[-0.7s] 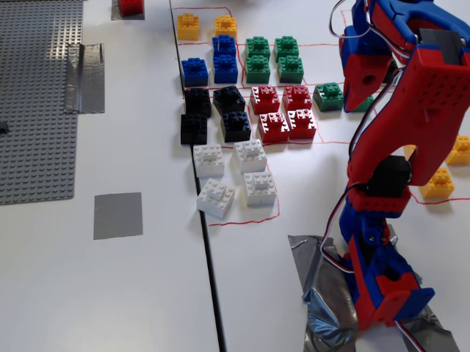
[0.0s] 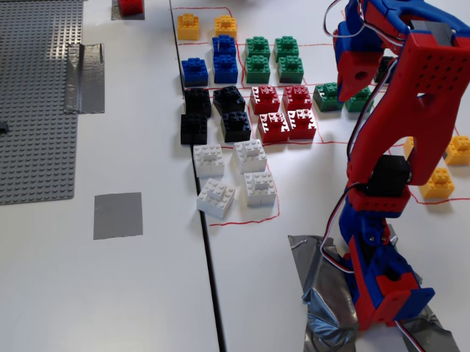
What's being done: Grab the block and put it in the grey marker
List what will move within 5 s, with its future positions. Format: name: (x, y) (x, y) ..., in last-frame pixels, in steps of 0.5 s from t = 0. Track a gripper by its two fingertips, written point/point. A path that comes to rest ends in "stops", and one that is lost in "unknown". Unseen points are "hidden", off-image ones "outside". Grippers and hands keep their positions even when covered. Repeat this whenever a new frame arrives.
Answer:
green block: (358, 98) (358, 98) (358, 98) (358, 98) (358, 98) (361, 96) (354, 75) (271, 68) (164, 134) (129, 190) (126, 205)
red and blue gripper: (348, 72)/(341, 101) (359, 75)/(353, 104) (369, 78)/(365, 108) (371, 81)/(368, 111) (365, 86)/(363, 114) (364, 85)/(367, 109) (354, 64)/(361, 89) (263, 58)/(285, 82) (144, 132)/(183, 144) (108, 193)/(149, 196) (106, 208)/(144, 210)

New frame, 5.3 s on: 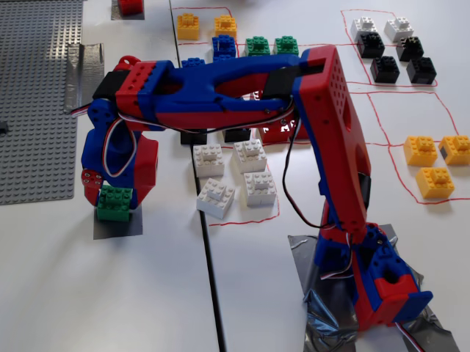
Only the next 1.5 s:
red and blue gripper: (95, 205)/(133, 208) (76, 183)/(128, 189) (169, 49)/(201, 90) (291, 23)/(297, 62)

